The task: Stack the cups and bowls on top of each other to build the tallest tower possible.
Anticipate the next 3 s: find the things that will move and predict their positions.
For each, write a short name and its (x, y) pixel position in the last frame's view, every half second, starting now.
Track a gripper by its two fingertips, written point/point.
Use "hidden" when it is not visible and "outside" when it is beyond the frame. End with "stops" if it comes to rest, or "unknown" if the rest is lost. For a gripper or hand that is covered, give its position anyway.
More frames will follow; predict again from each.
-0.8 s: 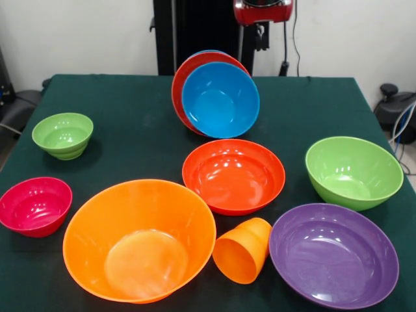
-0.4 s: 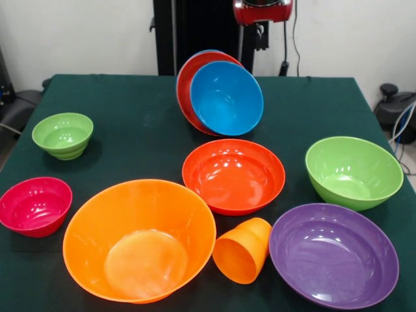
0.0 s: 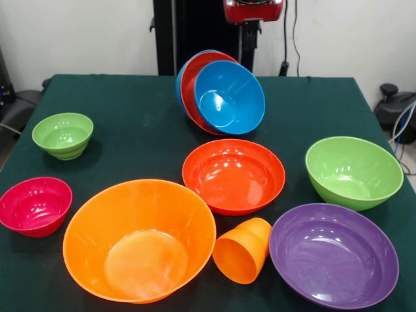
red and black gripper: (246, 48)/(253, 48) (229, 52)/(236, 52) (213, 57)/(220, 57) (203, 65)/(210, 65) (180, 76)/(188, 76) (173, 92)/(181, 92) (181, 110)/(189, 110)

